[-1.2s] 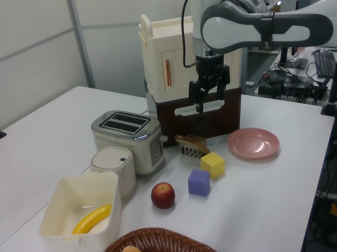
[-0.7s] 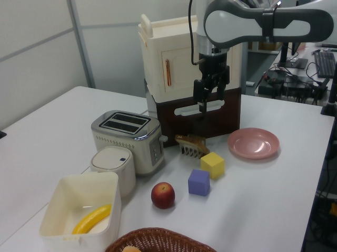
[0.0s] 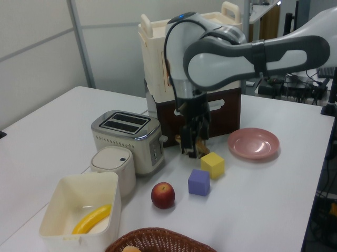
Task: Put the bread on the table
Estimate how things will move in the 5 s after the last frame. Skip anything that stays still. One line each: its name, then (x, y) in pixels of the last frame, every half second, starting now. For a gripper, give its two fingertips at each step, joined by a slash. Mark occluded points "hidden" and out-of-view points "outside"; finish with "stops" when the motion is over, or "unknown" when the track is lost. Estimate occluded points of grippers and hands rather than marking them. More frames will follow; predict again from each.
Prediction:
long striped bread: hidden hidden hidden hidden hidden hidden hidden hidden (150, 244) (164, 199) (177, 177)
gripper: (205, 140)/(194, 158) (186, 201)/(185, 229) (173, 242)/outside outside outside outside outside outside (158, 242)/(157, 248) (170, 195)/(168, 199) (189, 170)/(187, 173)

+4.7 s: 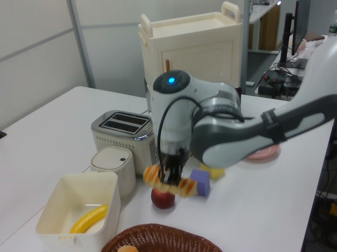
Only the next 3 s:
long striped bread: (170, 182) (181, 175) (192, 204) (204, 229) stops
gripper: (178, 179)/(177, 182) (188, 173)/(186, 176) (195, 172)/(187, 187) (201, 160)/(188, 184) (218, 105)/(199, 120) (215, 99)/(194, 109) (204, 104)/(185, 114)

